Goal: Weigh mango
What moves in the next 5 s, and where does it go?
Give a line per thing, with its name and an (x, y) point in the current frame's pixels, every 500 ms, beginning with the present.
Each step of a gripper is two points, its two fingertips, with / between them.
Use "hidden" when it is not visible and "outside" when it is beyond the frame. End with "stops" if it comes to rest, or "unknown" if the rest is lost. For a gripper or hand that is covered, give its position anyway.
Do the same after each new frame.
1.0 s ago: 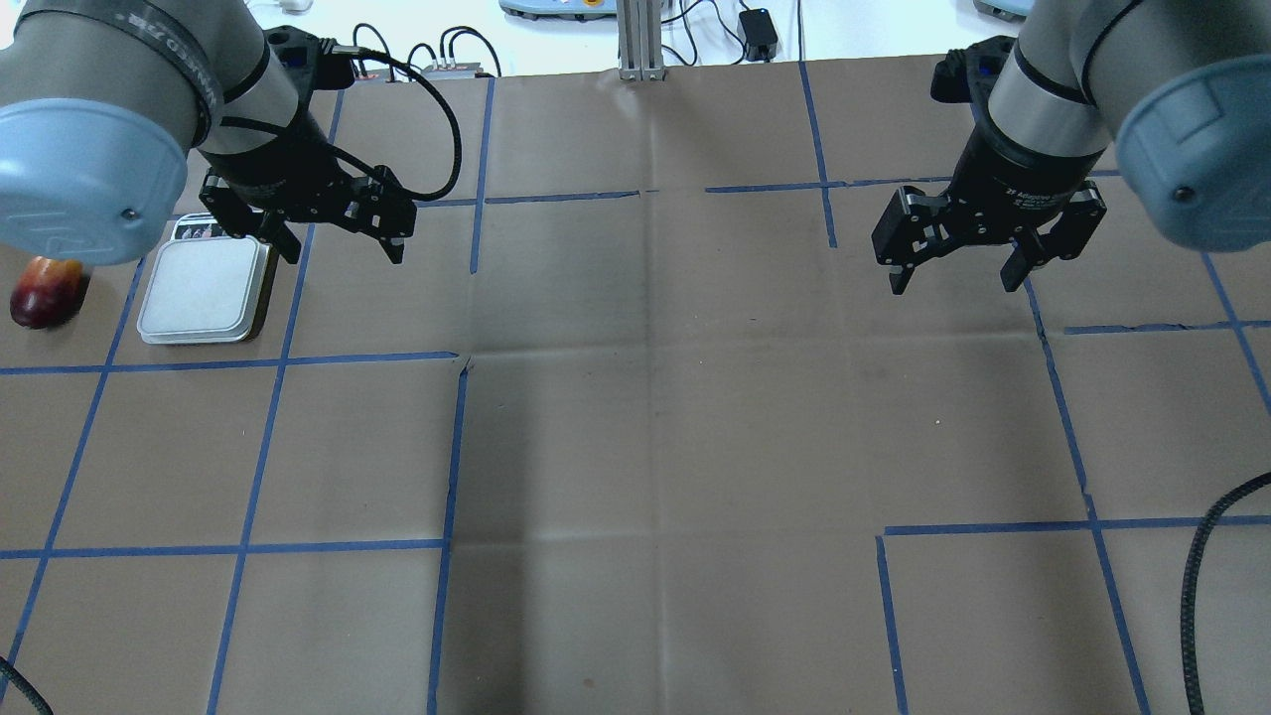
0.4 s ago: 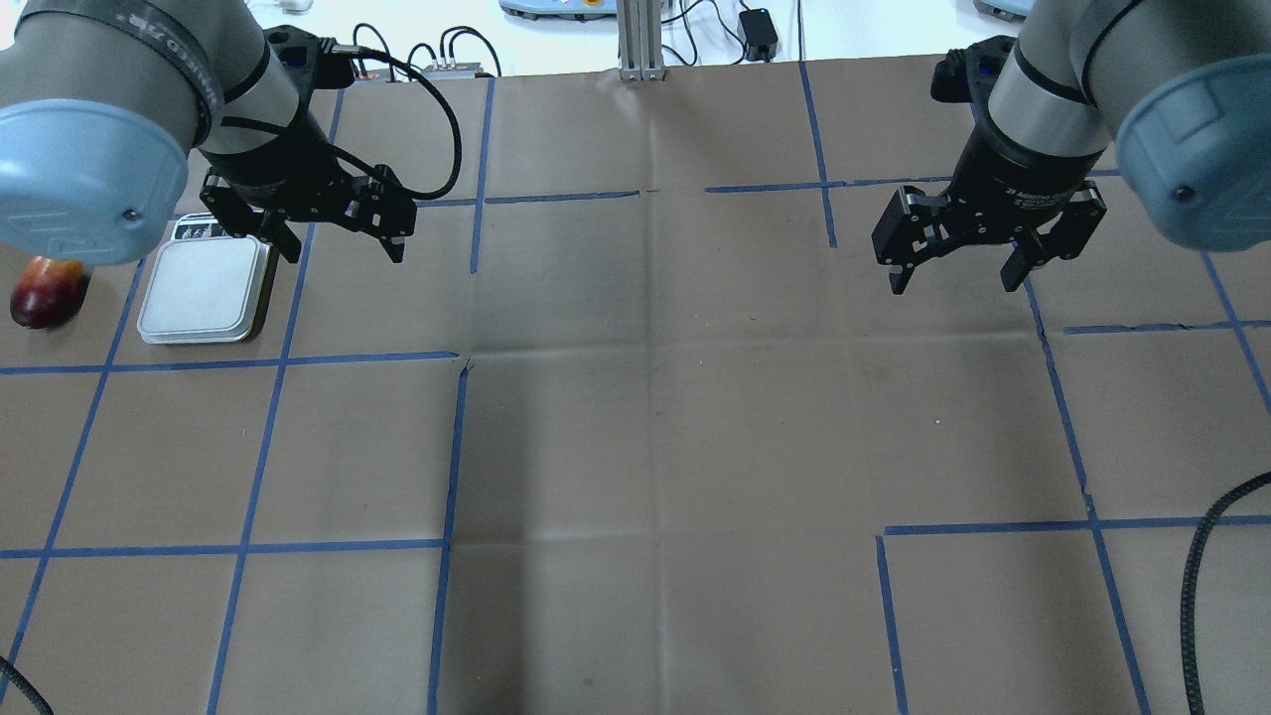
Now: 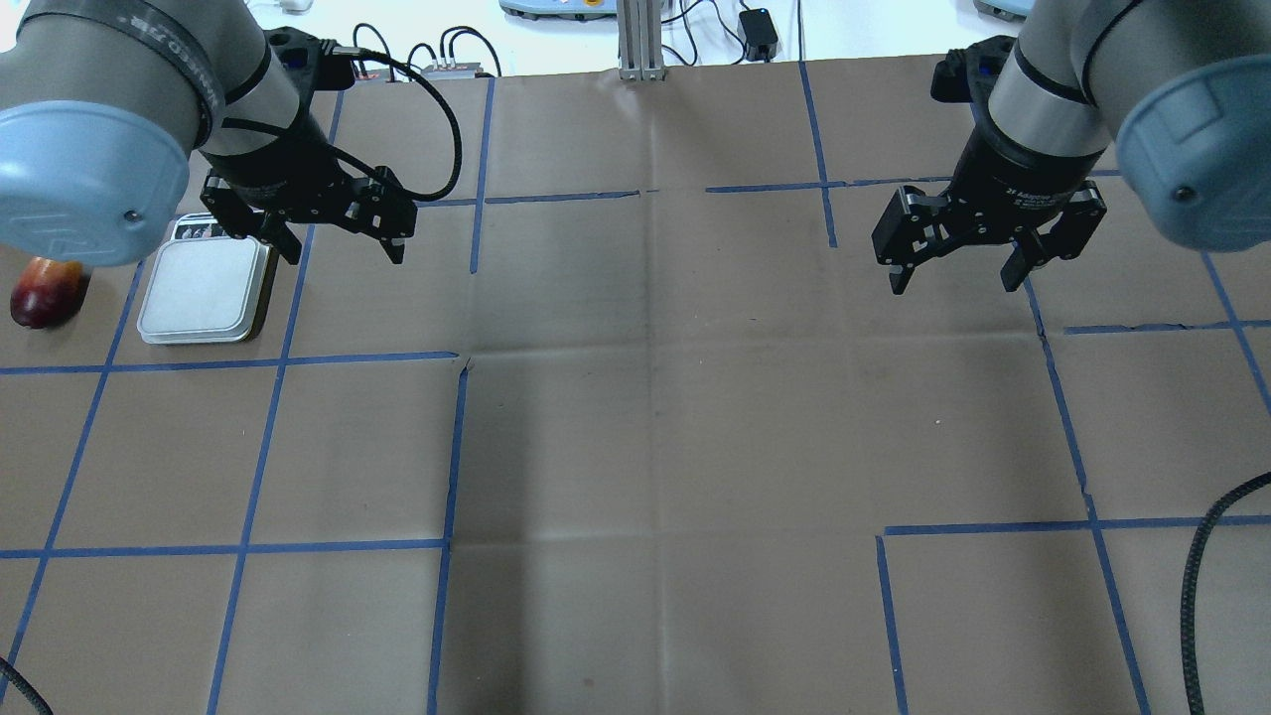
red-yellow mango: (50, 288) (50, 288) (50, 288) (50, 288) (50, 288) (50, 288) (50, 288) (50, 288) (50, 288) (45, 272) (76, 247)
robot's left gripper: (301, 256)/(395, 257) (299, 256)/(393, 256) (258, 254)/(352, 253) (99, 252)/(191, 251) outside/(66, 271) outside/(22, 251) outside/(38, 259) outside/(53, 272) (8, 289)/(61, 278) (20, 279)/(60, 271) (84, 249)/(123, 247)

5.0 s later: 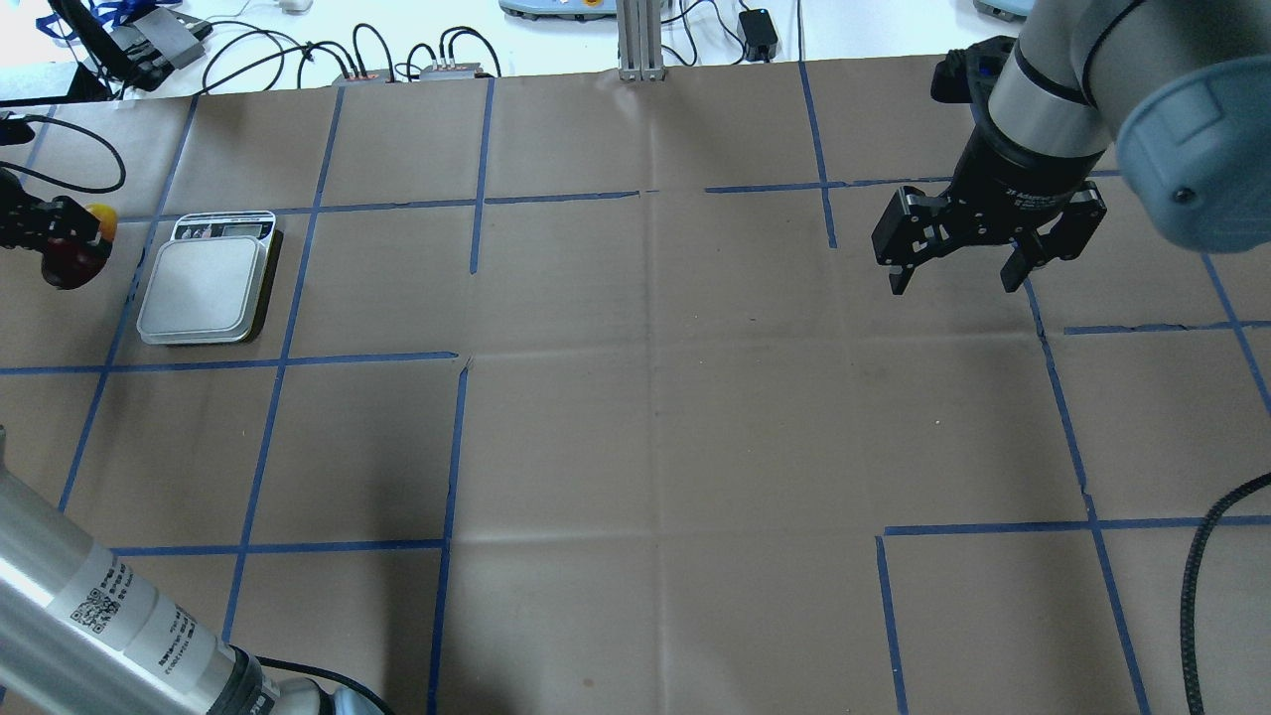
red-yellow mango: (77, 246) (170, 267) stops
robot's left gripper: (87, 250)/(126, 248) (153, 271)/(191, 272) (151, 268)/(194, 269) (123, 246)/(184, 248) (171, 185)/(247, 183) (281, 205)/(371, 203) (295, 259)/(388, 255) stops

